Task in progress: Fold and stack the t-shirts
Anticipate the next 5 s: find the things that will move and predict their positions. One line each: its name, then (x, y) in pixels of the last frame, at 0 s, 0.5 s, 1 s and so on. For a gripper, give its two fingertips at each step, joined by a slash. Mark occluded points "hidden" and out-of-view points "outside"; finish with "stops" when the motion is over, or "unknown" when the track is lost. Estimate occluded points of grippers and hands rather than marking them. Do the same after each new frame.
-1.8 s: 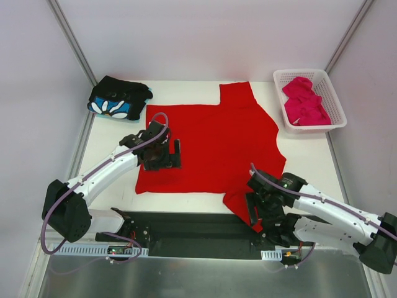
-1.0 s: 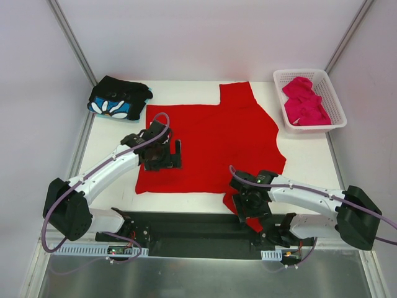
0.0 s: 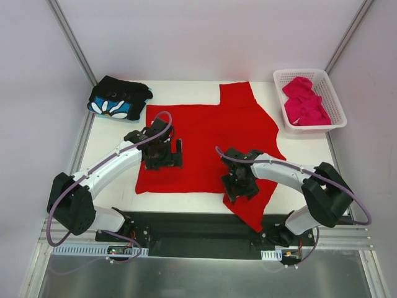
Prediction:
robot's right gripper: (233, 204)/(247, 199) (228, 206)/(241, 201) (224, 214)/(238, 208) (229, 226)/(244, 219) (225, 213)/(240, 206) (227, 205)/(241, 199) (225, 208)/(240, 202) (225, 213)/(239, 207) (225, 216)/(239, 209) (223, 217)/(238, 210) (221, 220)/(235, 213)

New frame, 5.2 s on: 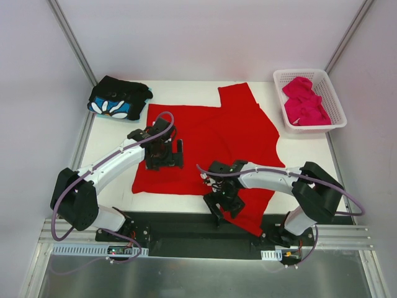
robot's left gripper: (160, 169)/(182, 167) (161, 170)/(182, 168) (202, 144)/(220, 144) (220, 141)/(235, 140) (216, 144)/(232, 144) (215, 143)/(230, 142) (215, 143)/(230, 142) (215, 143)/(230, 142) (214, 143)/(230, 142) (214, 143)/(229, 142) (211, 143)/(227, 142)
robot's right gripper: (217, 226)/(231, 219) (200, 260)/(214, 249) (227, 217)/(244, 210) (240, 218)/(259, 213) (237, 216)/(256, 212) (228, 223)/(245, 217) (224, 222)/(240, 215) (230, 221)/(246, 214) (228, 228)/(244, 221) (214, 237)/(229, 230) (224, 210)/(243, 205)

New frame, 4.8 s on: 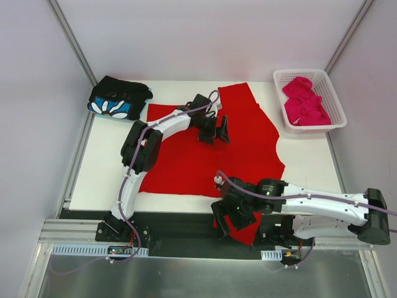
red t-shirt: (216, 153) (215, 155) (215, 155) (215, 155) (216, 154) (217, 151) (218, 147) (219, 141) stops
robot's left gripper: (213, 143)/(229, 142) (190, 128)/(208, 128) (168, 151)/(187, 149) (160, 158)/(179, 152) (164, 154)/(181, 147) (169, 148)/(185, 141) (169, 147)/(185, 140) (172, 140)/(188, 132) (172, 141)/(188, 133) (163, 151)/(181, 143) (158, 173)/(176, 166)
robot's right gripper: (219, 236)/(236, 229) (238, 182)/(258, 179) (234, 167)/(252, 166) (237, 160)/(254, 162) (235, 156)/(252, 159) (242, 145)/(257, 151) (241, 141)/(256, 148) (240, 131)/(254, 138) (241, 133)/(255, 140) (237, 140)/(254, 145) (238, 174)/(257, 175)

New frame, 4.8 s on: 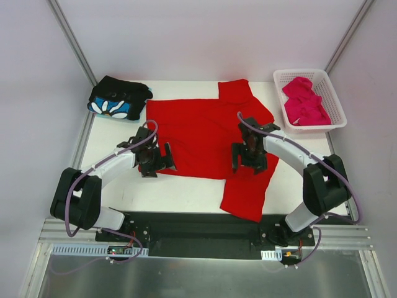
robot's left gripper: (157, 174)/(176, 168) (159, 174)/(177, 167) (155, 172)/(175, 167) (148, 163)/(168, 156) (149, 175)/(168, 168) (152, 180)/(172, 173) (156, 170)/(175, 163) (157, 174)/(176, 167) (157, 178)/(175, 171) (154, 183)/(173, 176) (149, 189)/(168, 182)
robot's right gripper: (235, 172)/(254, 173) (238, 177)/(256, 177) (236, 186)/(254, 184) (236, 186)/(254, 183) (236, 187)/(254, 184) (236, 187)/(254, 184) (236, 187)/(254, 184) (237, 187)/(255, 185) (240, 193)/(259, 190) (240, 198)/(259, 197) (243, 200)/(262, 199)

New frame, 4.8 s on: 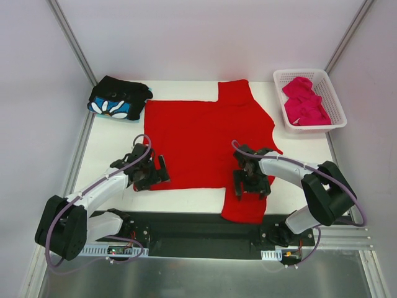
robot's left gripper: (151, 187)/(170, 180) (150, 176)/(170, 170) (140, 127)/(161, 124) (138, 140)/(158, 136) (156, 170)/(171, 166) (156, 176)/(172, 172) (155, 176)/(171, 172) stops
robot's right gripper: (241, 199)/(260, 198) (243, 184)/(263, 182) (259, 136)/(284, 138) (273, 152)/(298, 154) (259, 188)/(280, 191) (254, 206)/(274, 208) (251, 211)/(269, 214) (253, 212)/(270, 214) (253, 209)/(264, 211) (256, 208)/(257, 208) (243, 188)/(244, 188)

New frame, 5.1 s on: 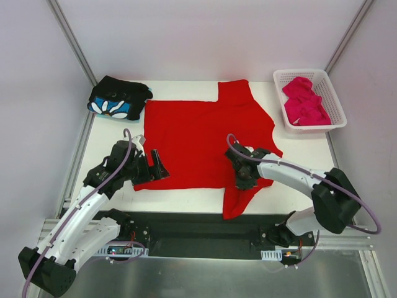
robot's right gripper: (241, 189)/(243, 189) (240, 183)/(253, 182) (246, 192)/(260, 194) (247, 192)/(258, 195) (250, 196)/(260, 199) (248, 191)/(256, 193) (249, 190)/(254, 192) (248, 190)/(253, 192) (249, 193)/(254, 195) (249, 196)/(252, 196) (251, 194)/(251, 194)

